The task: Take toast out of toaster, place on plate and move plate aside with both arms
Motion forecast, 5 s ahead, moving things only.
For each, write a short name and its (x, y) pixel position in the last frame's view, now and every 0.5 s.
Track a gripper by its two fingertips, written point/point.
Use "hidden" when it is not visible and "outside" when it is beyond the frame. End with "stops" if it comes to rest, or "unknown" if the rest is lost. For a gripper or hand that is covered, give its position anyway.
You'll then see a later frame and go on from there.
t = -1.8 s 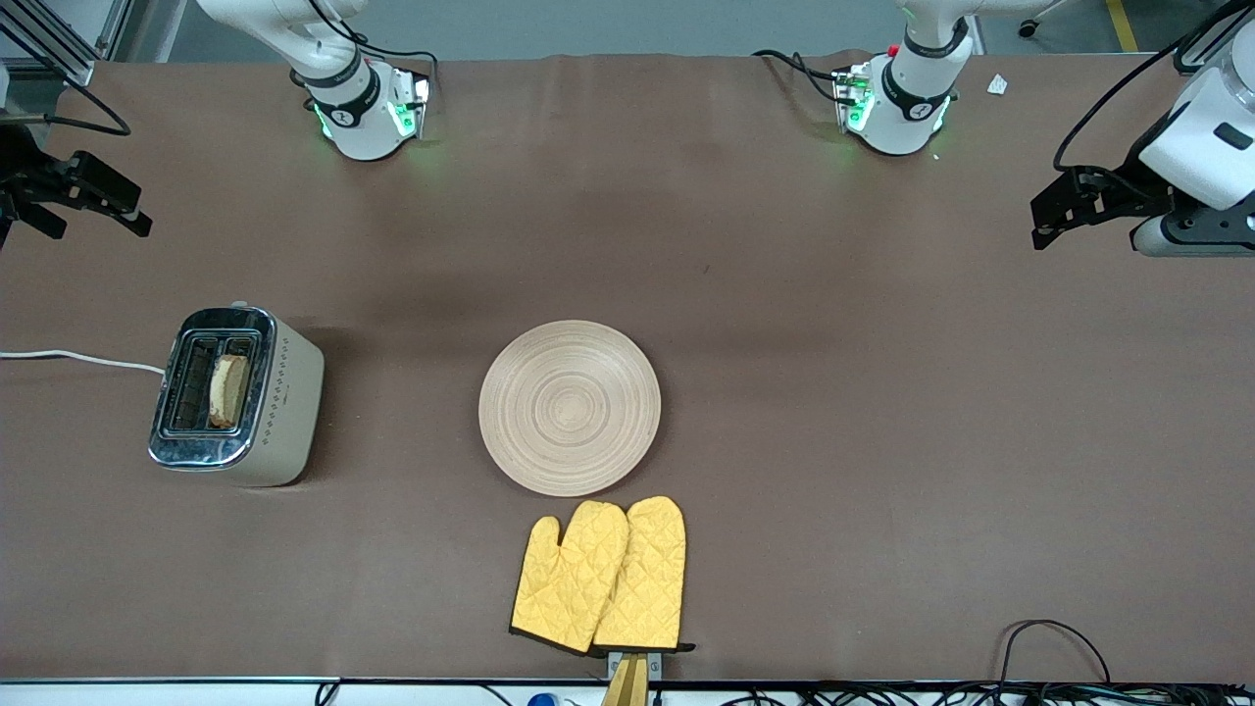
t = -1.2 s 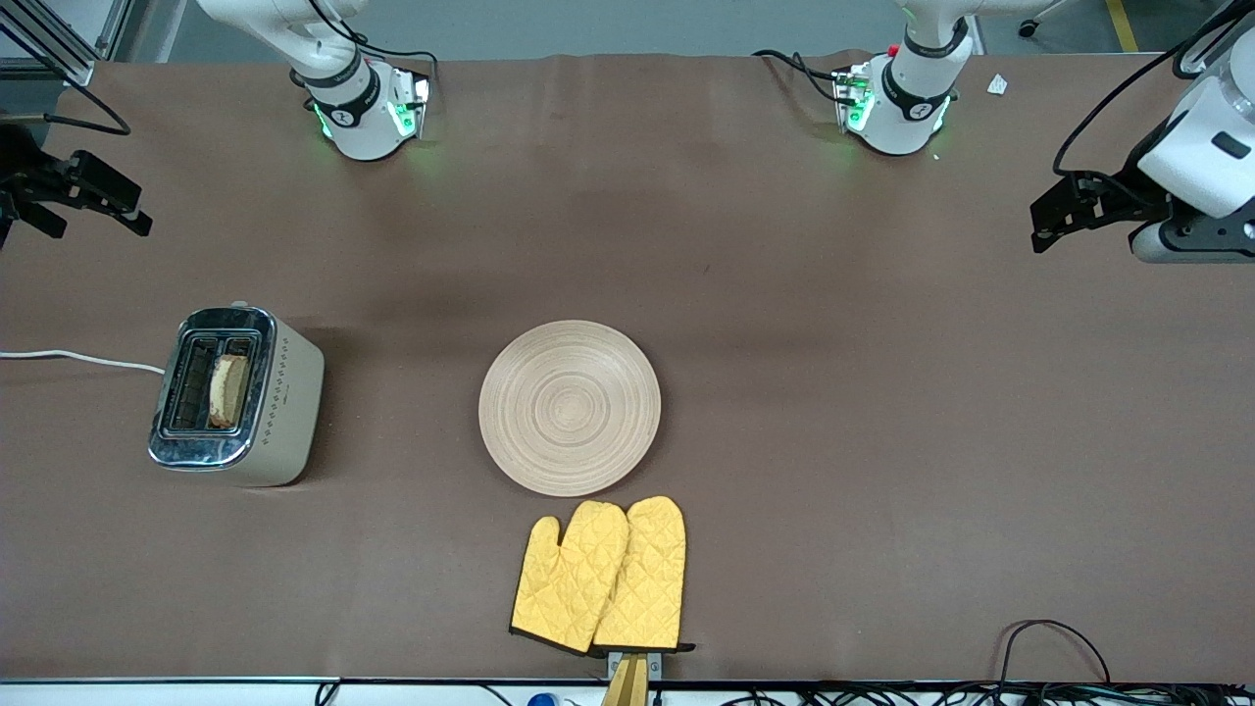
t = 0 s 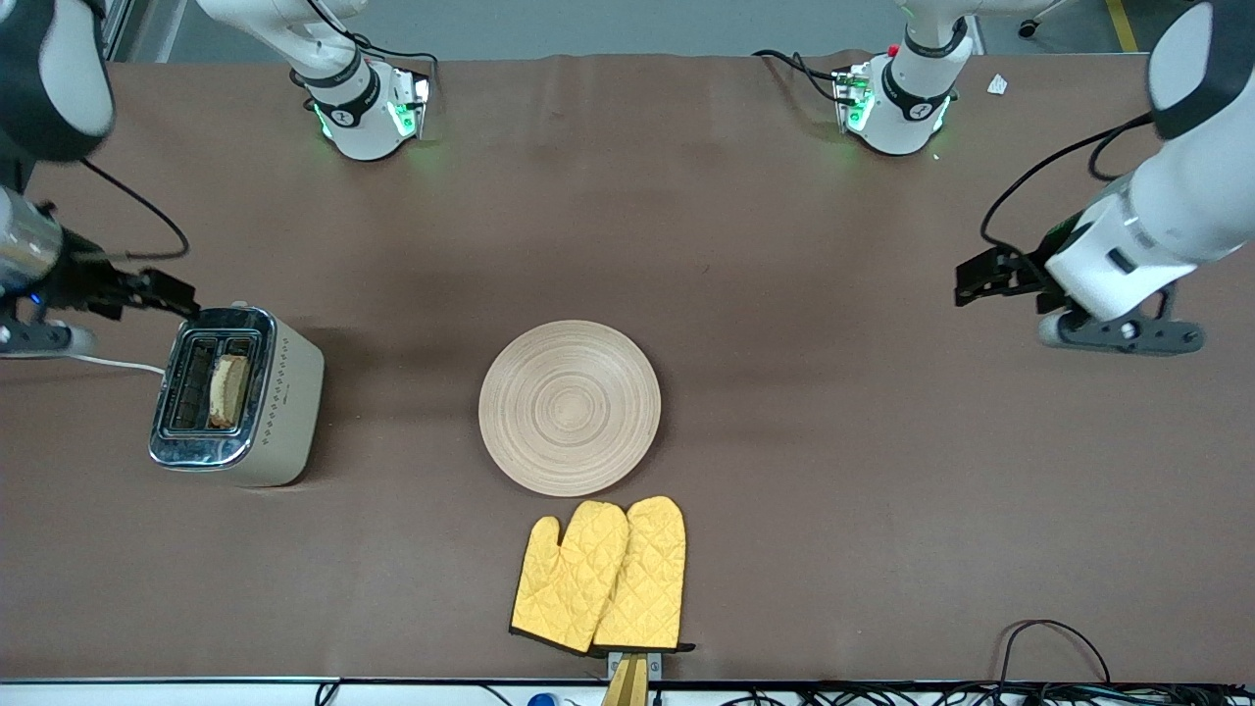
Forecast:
slice of toast: (227, 390) (227, 390) (225, 389) (213, 372) (305, 373) (468, 393) (560, 401) (554, 401) (541, 400) stops
robot's left gripper: (960, 299)/(1034, 306) (890, 312)/(955, 323) (845, 351)/(896, 369) (841, 368)/(880, 389) (836, 372)/(868, 398) (786, 369)/(809, 393) (744, 371)/(759, 391) (703, 387)/(719, 402) (664, 392)/(680, 404) (650, 397)/(663, 406) (646, 400)/(654, 405)
robot's right gripper: (120, 311)/(192, 312) (174, 381)/(236, 383) (206, 392)/(231, 393) (190, 377)/(197, 377) (235, 344)/(241, 344) (466, 379)/(471, 379) (563, 389)/(569, 389) (498, 415)/(540, 424) (325, 440)/(385, 445) (160, 394)/(231, 397) (79, 314)/(155, 317)

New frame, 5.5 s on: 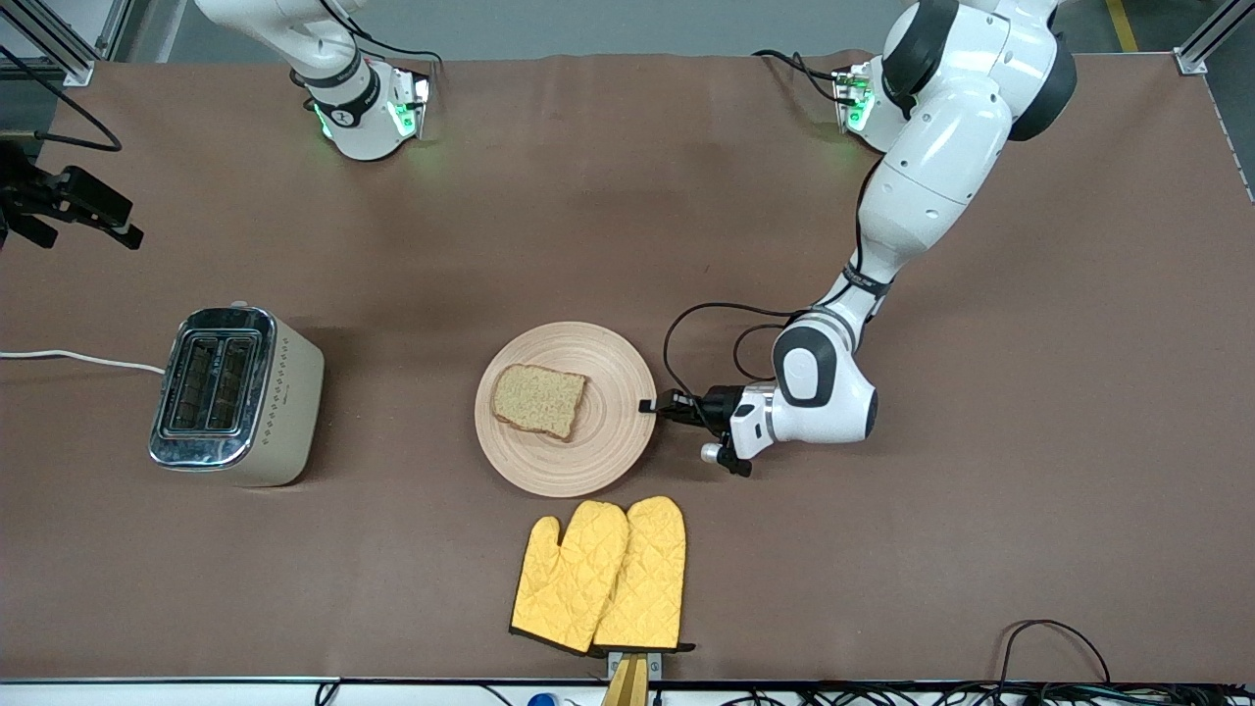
slice of toast: (539, 400) (593, 458) (698, 509) (824, 506) (890, 482) (887, 467) stops
round wooden plate: (565, 410) (626, 465) (738, 514) (862, 507) (927, 482) stops
robot's left gripper: (638, 406)/(641, 407) (658, 440)/(661, 441) (823, 478)/(825, 479) (971, 473)/(972, 473) (999, 444)/(1001, 444) (991, 432)/(992, 431) (1016, 450)/(1028, 451) (1013, 468)/(1045, 465) (985, 425)/(1044, 419) (999, 339)/(1076, 334) (1012, 263)/(1098, 260)
robot's right gripper: (56, 241)/(136, 242) (54, 241)/(134, 242) (49, 240)/(131, 241) (47, 239)/(130, 240) (58, 238)/(141, 238) (53, 234)/(136, 236) (46, 233)/(129, 236) (48, 233)/(131, 236) (46, 233)/(130, 236) (22, 229)/(108, 236) (32, 227)/(118, 233)

